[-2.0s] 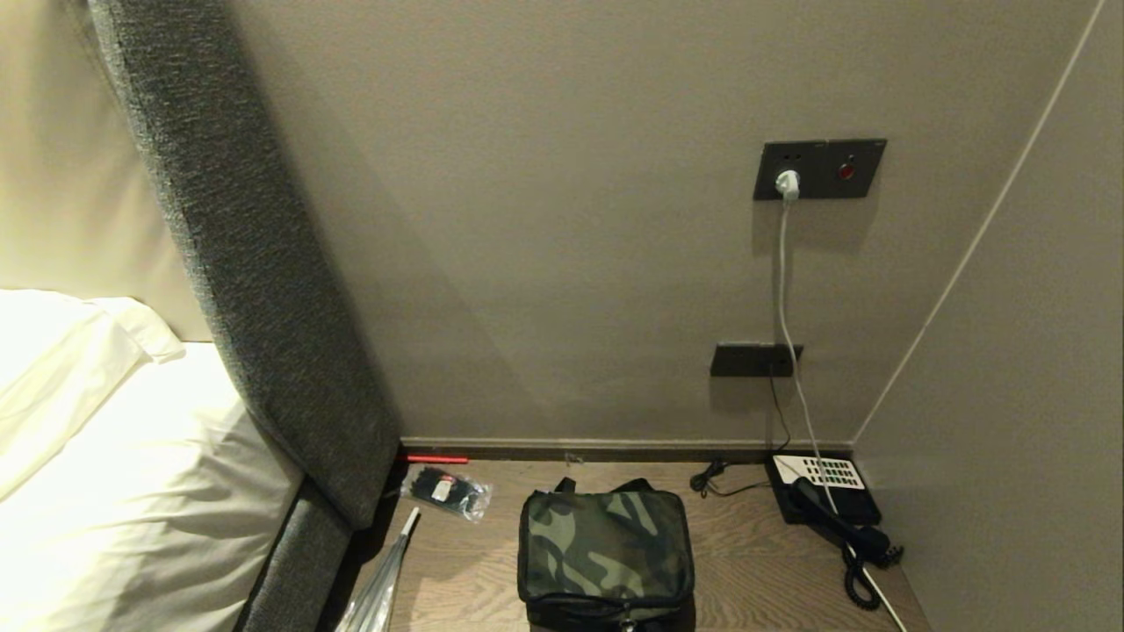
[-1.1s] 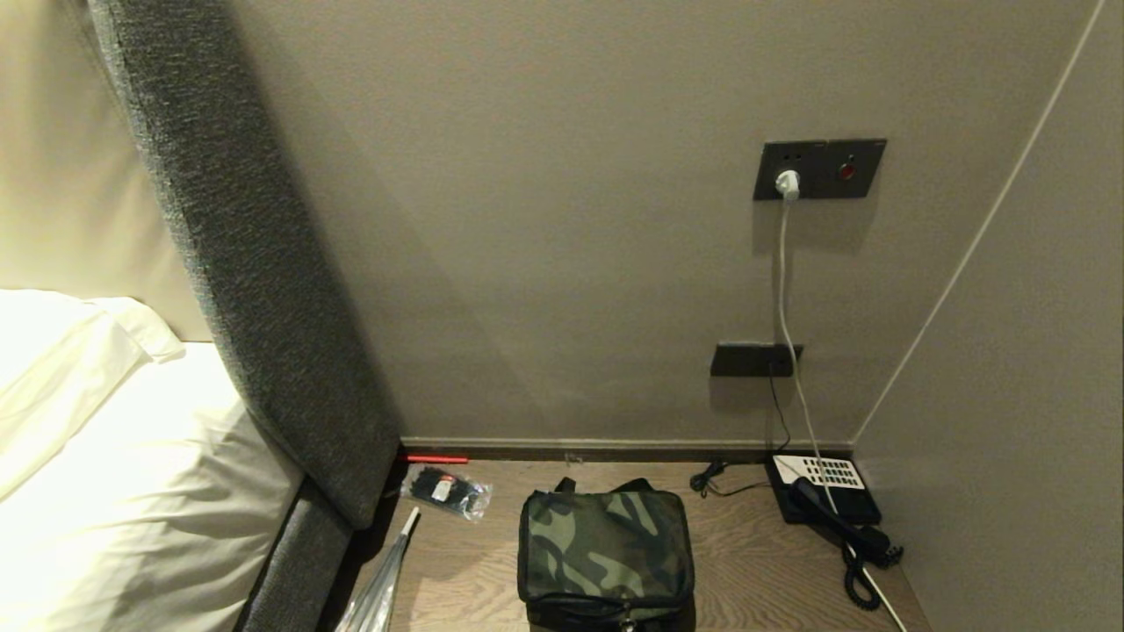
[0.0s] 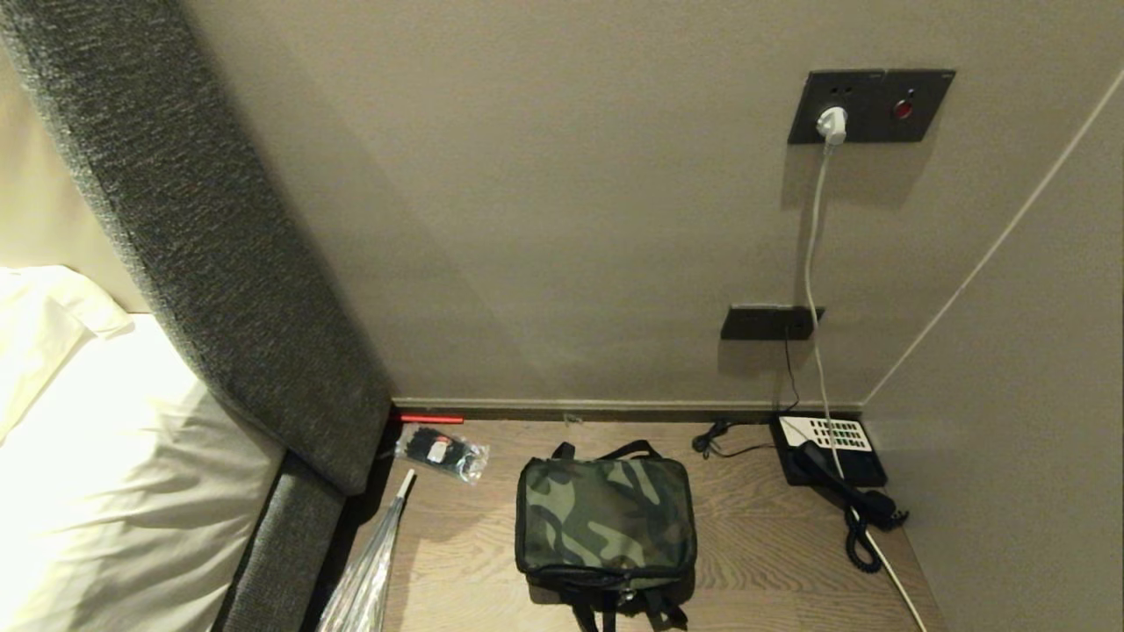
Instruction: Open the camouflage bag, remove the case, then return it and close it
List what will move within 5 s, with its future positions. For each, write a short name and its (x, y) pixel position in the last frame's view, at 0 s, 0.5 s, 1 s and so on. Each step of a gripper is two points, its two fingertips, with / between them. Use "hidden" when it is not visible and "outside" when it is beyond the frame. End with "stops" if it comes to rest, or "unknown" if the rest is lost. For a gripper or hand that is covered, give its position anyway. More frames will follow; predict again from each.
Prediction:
camouflage bag: (606, 528) (606, 505) (607, 483) (608, 462) (610, 442) (611, 424) (613, 415) (615, 406) (612, 347) (610, 326) (608, 324)

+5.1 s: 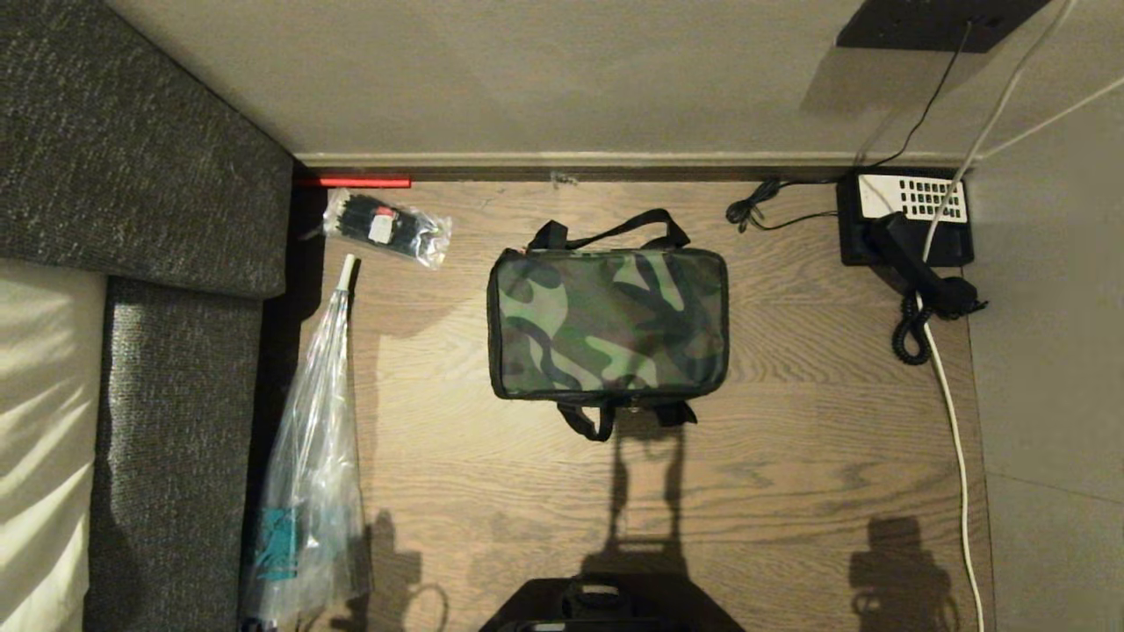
camouflage bag: (608, 325) (664, 323) stops
robot's right gripper: outside outside outside outside outside (935, 473)/(937, 472) (731, 429)/(733, 428) (680, 422)/(708, 406) (660, 432)/(710, 408) (652, 416)/(711, 395) (647, 407)/(709, 388)

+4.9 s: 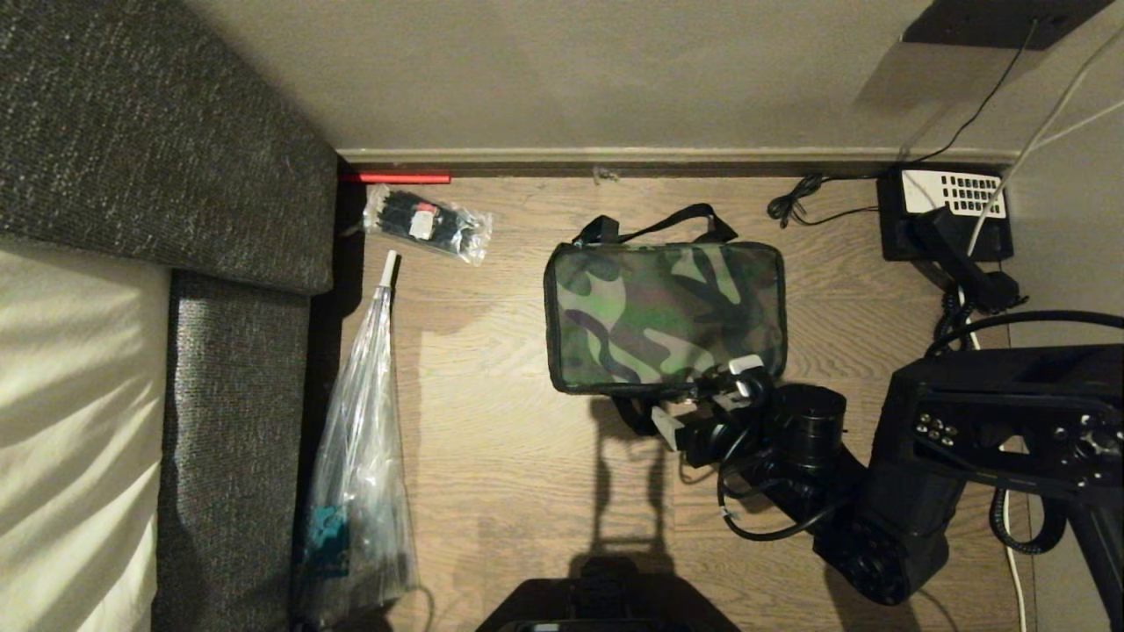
robot's right gripper: (647, 408)/(708, 388) (644, 413)/(708, 392) (640, 415)/(703, 396) (660, 407)/(677, 402) (673, 415)/(675, 415) (668, 404)/(687, 396) (662, 408)/(709, 389) (665, 411)/(724, 388) (664, 414)/(727, 390) (653, 414)/(717, 391) (647, 412)/(710, 392)

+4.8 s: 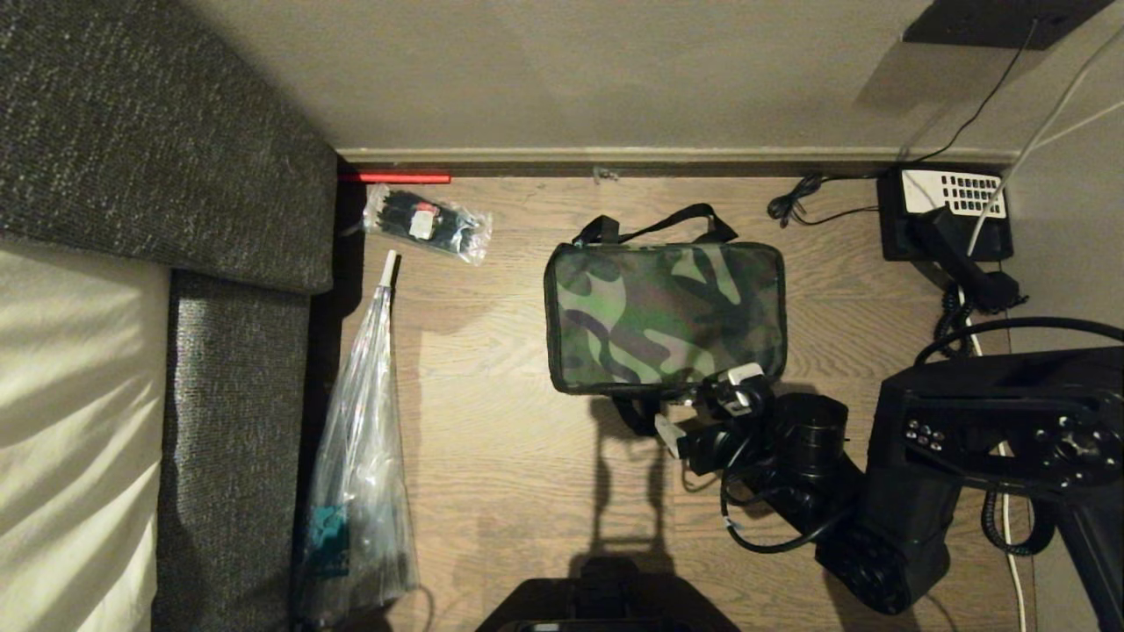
robot's right gripper: (650, 416)/(713, 393) (646, 410)/(710, 390) (640, 424)/(704, 405) (633, 423)/(696, 405) (644, 403)/(698, 390) (663, 397)/(679, 394) (671, 408)/(687, 404) (687, 406)/(703, 402) (710, 398)/(712, 397) (692, 399)/(702, 396) (682, 411)/(684, 410)

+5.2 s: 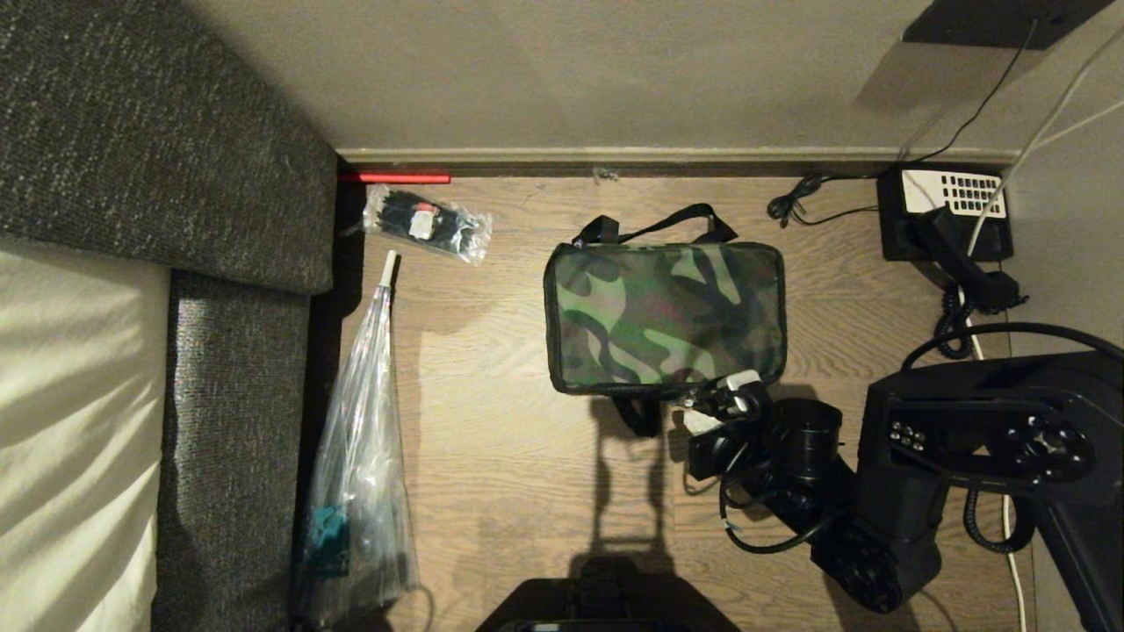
robot's right gripper: (680, 412)/(683, 411) (680, 415)/(681, 414) (668, 425)/(700, 412) (659, 428)/(710, 408) (646, 418)/(702, 398) (644, 401)/(702, 384) (644, 398)/(703, 381) (660, 391)/(689, 384) (675, 393)/(678, 392) (691, 399)/(693, 398) (711, 393)/(714, 392)

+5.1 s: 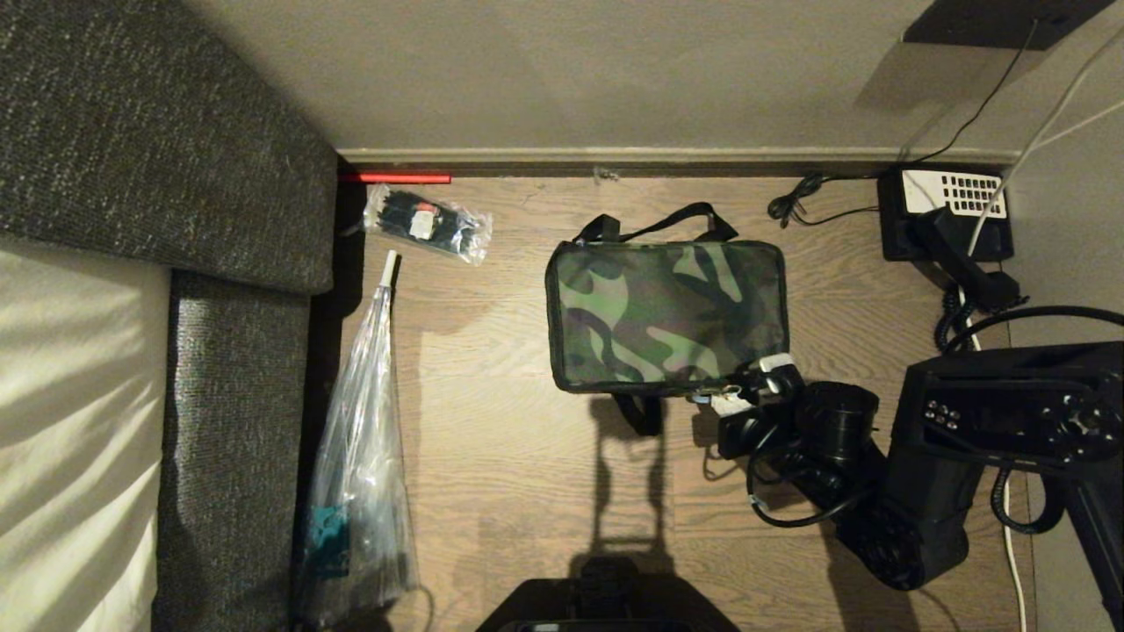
robot's right gripper: (714, 392)/(717, 391) (733, 395)/(736, 394) (756, 388)/(759, 388) (773, 387)/(776, 386) (790, 385)/(793, 384) (805, 375)/(808, 374) (816, 365)/(820, 364) (820, 361)/(824, 361) (819, 346)/(822, 345) (813, 334)/(817, 334) (815, 332)/(819, 331)

